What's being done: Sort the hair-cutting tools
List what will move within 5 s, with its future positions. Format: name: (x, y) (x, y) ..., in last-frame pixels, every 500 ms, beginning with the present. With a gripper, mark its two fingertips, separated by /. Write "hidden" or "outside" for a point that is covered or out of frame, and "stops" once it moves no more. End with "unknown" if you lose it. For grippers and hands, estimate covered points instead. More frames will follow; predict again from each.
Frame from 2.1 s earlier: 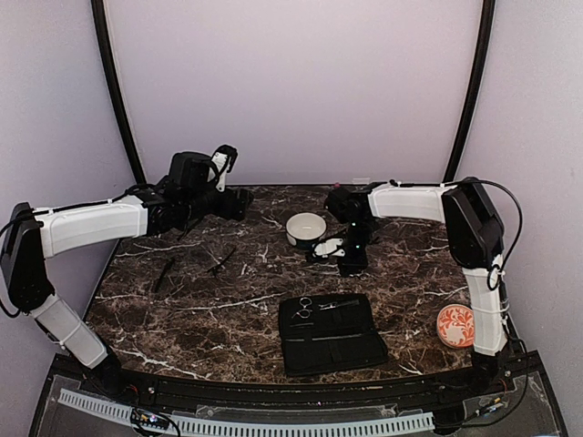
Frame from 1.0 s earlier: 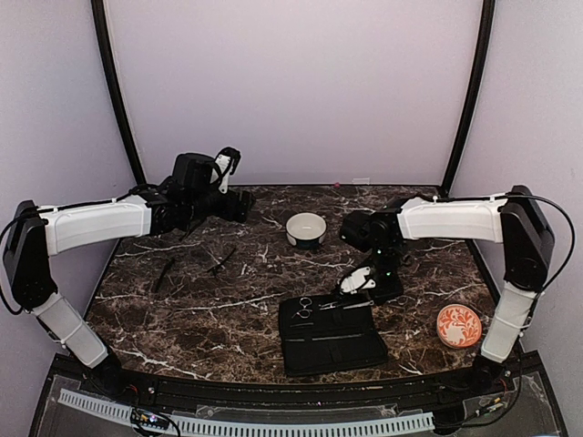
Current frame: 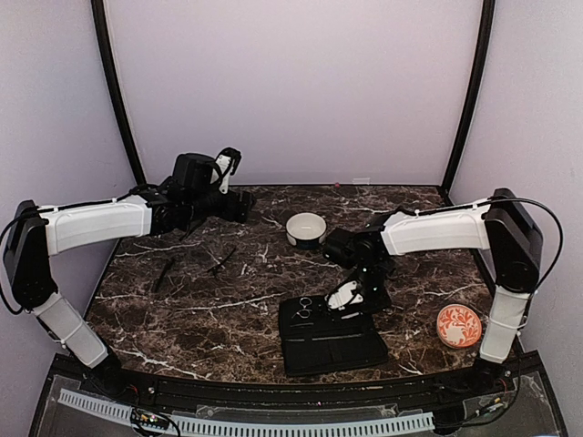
silver scissors: (363, 311) (354, 314) (344, 317) (343, 317) (343, 317) (343, 317) (343, 317) (337, 318) stops
robot's left gripper: (225, 191)/(255, 201) (226, 191)/(256, 201) (226, 192)/(257, 202) (227, 195)/(257, 205) (229, 195)/(258, 205) (229, 195)/(259, 206) (229, 196)/(259, 206) (230, 197)/(259, 207) (230, 198)/(259, 209) (230, 199)/(259, 210) (235, 200)/(263, 211)
robot's right gripper: (368, 313)/(367, 310) (355, 316)/(354, 313) (345, 317)/(344, 315) (343, 321)/(340, 314) (356, 309)/(354, 301) (364, 314)/(362, 306) (355, 317)/(352, 309) (344, 322)/(341, 314) (342, 324)/(341, 315) (342, 324)/(340, 313) (355, 300)/(356, 289)

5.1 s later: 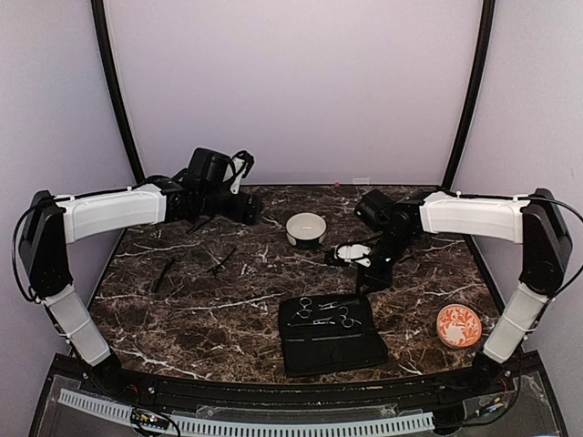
silver scissors: (332, 319) (332, 319) (332, 319) (334, 315) (336, 309) stops
black zip tool case: (332, 334) (332, 334) (332, 334) (334, 330) (337, 323) stops
black hair clip: (221, 261) (221, 261) (221, 261) (221, 261) (221, 261) (221, 261) (221, 261) (241, 256) (270, 285) (290, 325) (304, 351)
robot's left gripper: (234, 197)/(263, 208) (224, 227)/(244, 236) (218, 246)/(241, 255) (214, 243)/(236, 255) (216, 250)/(229, 257) (218, 261)/(226, 266) (217, 266)/(222, 269) (222, 264)/(223, 265) (276, 291)/(276, 292) (286, 341)/(287, 342) (303, 358)/(303, 359)
robot's right gripper: (358, 294)/(359, 284) (351, 283)/(352, 275) (344, 296)/(344, 293) (345, 292)/(345, 292) (344, 277)/(345, 274) (350, 275)/(350, 269) (354, 273)/(355, 267) (368, 318)/(367, 306) (379, 342)/(376, 330) (384, 348)/(383, 343) (384, 345)/(383, 342)

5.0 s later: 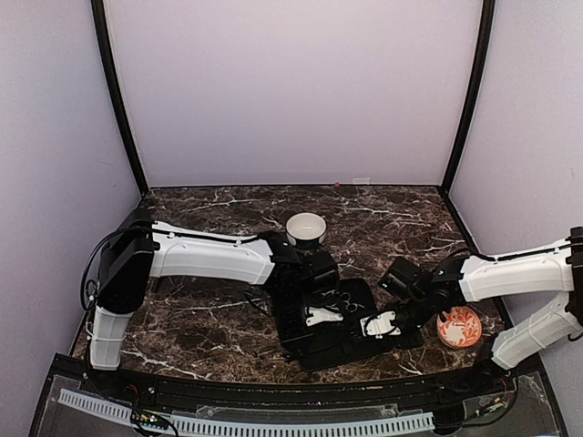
black hair clip: (304, 351) (307, 352) (313, 353) (325, 353) (332, 350) (332, 349) (330, 348) (323, 346) (311, 330) (301, 321) (298, 322)
robot's left gripper: (302, 357)/(303, 358) (304, 358)/(304, 359) (309, 360)/(309, 362) (328, 357)/(328, 358) (331, 355)/(331, 356) (332, 351)/(333, 352) (327, 351)/(327, 352) (318, 351)/(319, 352) (309, 328)/(310, 328) (295, 330)/(296, 331) (288, 327)/(288, 328)
robot's right gripper: (384, 345)/(383, 342) (384, 345)/(383, 342) (387, 345)/(386, 340) (393, 341)/(392, 335) (394, 336)/(392, 324) (381, 332)/(378, 319) (380, 333)/(378, 323) (378, 326)/(376, 312) (386, 330)/(383, 316) (377, 331)/(377, 330) (363, 348)/(361, 343)

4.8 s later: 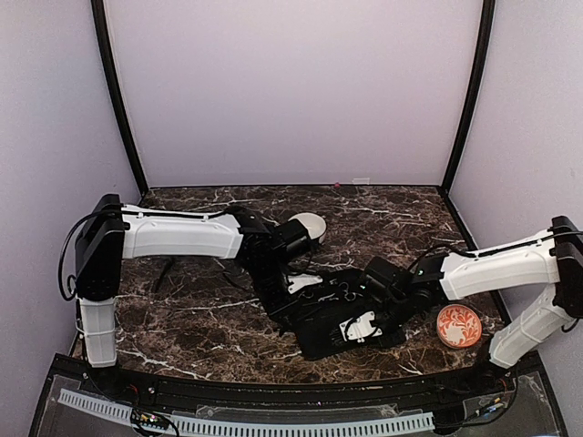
black hair clip: (297, 322) (299, 321) (297, 333) (304, 335) (311, 339) (319, 340) (336, 338) (335, 334) (334, 333) (334, 333) (339, 333)
robot's left gripper: (292, 327)/(292, 328) (295, 325)/(296, 326) (293, 339)/(293, 340) (299, 340)/(299, 341) (307, 346)/(308, 347) (320, 345)/(321, 346) (337, 341)/(337, 342) (335, 337)/(338, 347) (315, 332)/(319, 343) (321, 333)/(324, 339) (330, 334)/(333, 339)
robot's right gripper: (364, 342)/(364, 342) (370, 325)/(367, 309) (391, 296)/(396, 279) (392, 281)/(400, 265) (390, 284)/(397, 267) (388, 288)/(395, 271) (388, 289)/(395, 273) (388, 290)/(394, 274) (388, 295)/(394, 279) (387, 296)/(394, 280) (387, 300)/(393, 284)

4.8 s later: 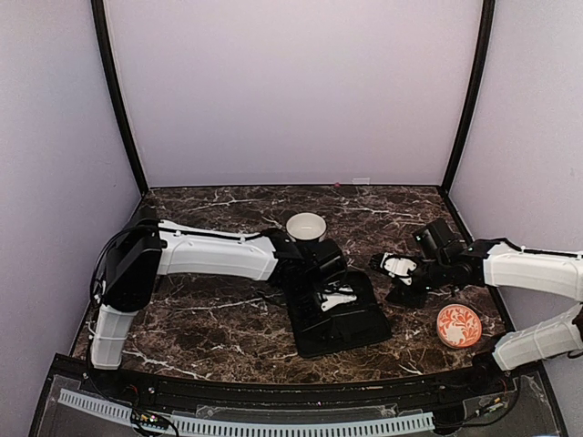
black hair clip: (164, 274) (164, 274) (164, 274) (164, 274) (164, 274) (176, 279) (244, 310) (254, 321) stops
robot's left gripper: (324, 336)/(326, 341) (325, 332)/(329, 340) (224, 265)/(243, 281) (156, 256)/(174, 262) (155, 276)/(165, 277) (169, 282)/(170, 282) (242, 318)/(243, 318) (246, 312)/(252, 327) (205, 189)/(231, 204) (193, 200)/(218, 205) (197, 197)/(221, 201)
robot's right gripper: (387, 299)/(393, 283) (388, 300)/(394, 284) (387, 300)/(393, 284) (387, 300)/(393, 284) (387, 301)/(393, 285) (387, 303)/(392, 287) (385, 303)/(390, 286) (377, 273)/(381, 256) (327, 281)/(327, 268) (280, 314)/(279, 302) (268, 320)/(267, 307)

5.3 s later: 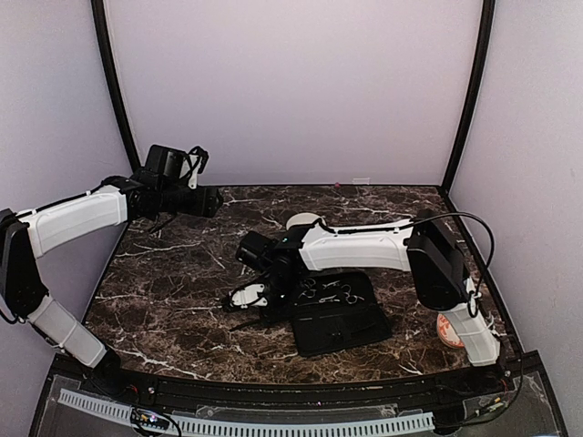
black hair clip: (254, 321) (254, 321) hidden hidden (394, 304) (385, 304) (378, 312) (371, 318) (367, 321) (363, 321) (355, 320)
robot's left gripper: (198, 198)/(222, 201) (199, 198)/(223, 202) (204, 203)/(226, 209) (276, 260)/(280, 266) (303, 337)/(305, 339) (302, 346)/(304, 349) (303, 347)/(304, 349) (303, 347)/(304, 349) (303, 346)/(304, 348) (302, 346)/(303, 348) (297, 344)/(299, 346)
robot's right gripper: (267, 328)/(265, 315) (266, 326)/(265, 322) (284, 309)/(284, 307) (377, 298)/(377, 297) (396, 303)/(396, 302) (389, 302)/(389, 301) (384, 312)/(383, 311) (377, 314)/(377, 313) (374, 318)/(373, 317) (364, 321)/(364, 320) (352, 326)/(352, 325)

